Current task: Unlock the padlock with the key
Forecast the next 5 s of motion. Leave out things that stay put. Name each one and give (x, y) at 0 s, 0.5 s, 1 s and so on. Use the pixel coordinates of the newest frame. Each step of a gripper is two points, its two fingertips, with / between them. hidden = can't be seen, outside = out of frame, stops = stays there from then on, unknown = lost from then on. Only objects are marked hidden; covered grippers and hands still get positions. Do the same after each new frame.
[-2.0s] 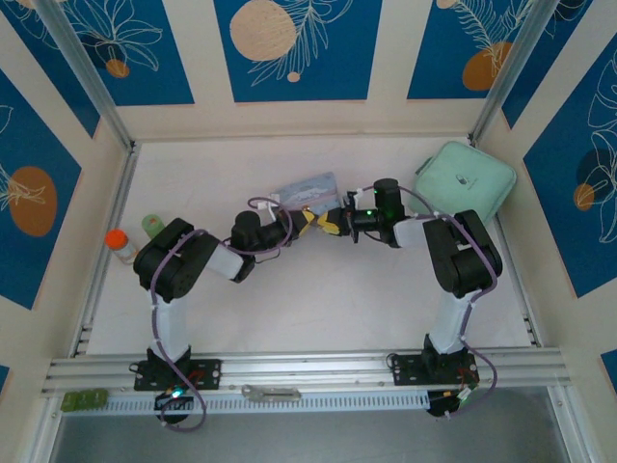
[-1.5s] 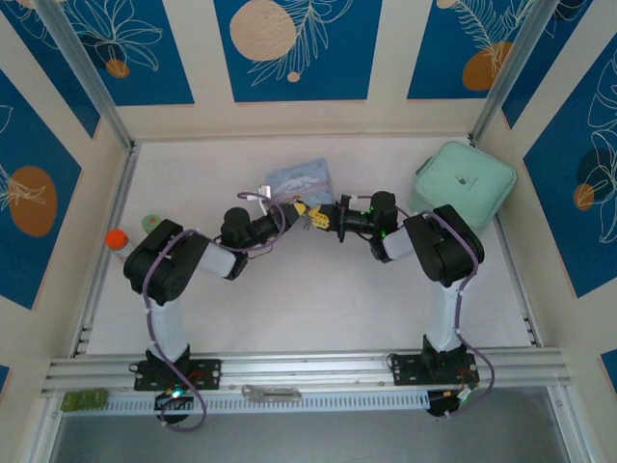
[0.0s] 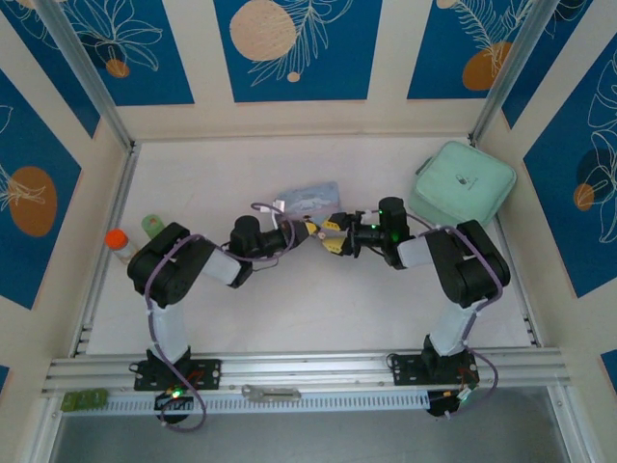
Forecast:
light blue tin box: (309, 206) (311, 215) (310, 221) (308, 223) (308, 224) (308, 222) (307, 220) (306, 218) (308, 216) (308, 212) (306, 209)
small black padlock: (313, 229) (311, 241) (308, 250) (304, 252) hidden hidden hidden hidden hidden hidden hidden
small metal keys: (321, 236) (316, 250) (312, 259) (309, 260) (310, 261) hidden hidden hidden hidden hidden (298, 250)
robot's left gripper: (314, 229)/(314, 228) (314, 240)/(315, 239) (305, 250)/(307, 250) (291, 252)/(300, 247) (255, 233)/(269, 221) (250, 241)/(262, 229) (250, 240)/(262, 227) (253, 239)/(264, 225) (253, 239)/(264, 225) (259, 240)/(270, 227) (263, 238)/(273, 225)
robot's right gripper: (323, 224)/(324, 239) (330, 232)/(336, 249) (336, 221)/(349, 233) (326, 235)/(344, 237) (296, 252)/(313, 242) (304, 261)/(317, 251) (304, 254)/(315, 245) (304, 250)/(313, 243) (310, 245)/(312, 243) (302, 243)/(303, 241) (297, 237)/(298, 235)

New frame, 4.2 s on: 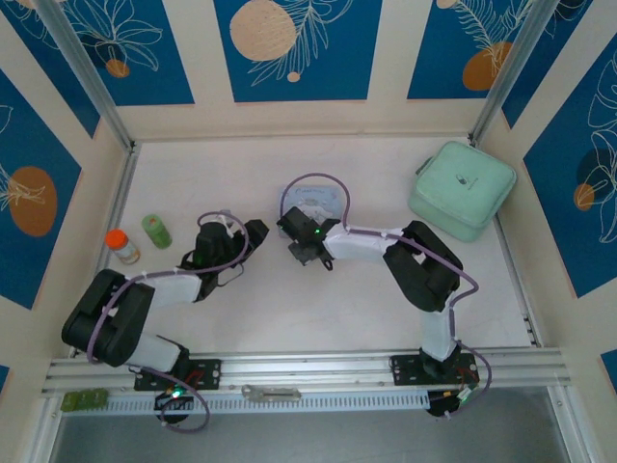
small metal keys: hidden hidden (298, 250) hidden (306, 236) (328, 246) (350, 256) (366, 262) (358, 255) stops
robot's left gripper: (254, 240)/(266, 226) (260, 239)/(270, 226) (267, 235)/(274, 223) (269, 236)/(275, 224) (254, 233)/(268, 218) (232, 233)/(253, 217) (246, 237)/(267, 222) (248, 235)/(269, 221) (248, 237)/(269, 222) (246, 233)/(267, 218) (208, 223)/(238, 213)
robot's right gripper: (308, 245)/(310, 244) (301, 239)/(302, 237) (294, 236)/(295, 234) (288, 225)/(289, 223) (303, 220)/(304, 219) (358, 220)/(360, 220) (372, 248)/(374, 249) (365, 247)/(367, 248) (354, 243)/(365, 246) (355, 228)/(367, 231) (383, 218)/(396, 220)

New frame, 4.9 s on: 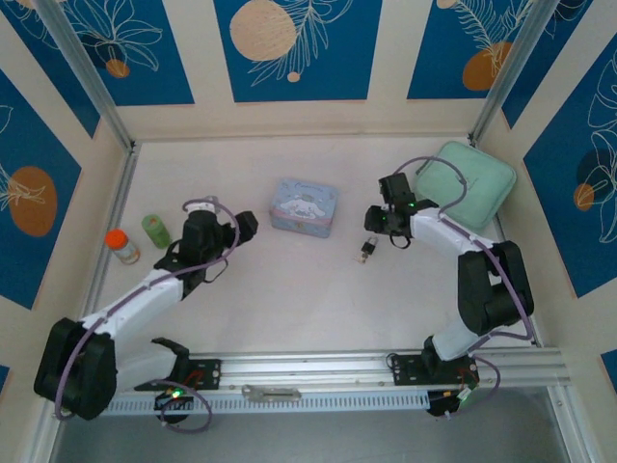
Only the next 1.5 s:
robot's left gripper: (222, 229)/(249, 217) (172, 226)/(208, 221) (170, 226)/(204, 223) (179, 223)/(213, 223)
robot's right gripper: (373, 223)/(386, 225) (409, 219)/(422, 221) (394, 217)/(426, 218) (394, 214)/(426, 215)

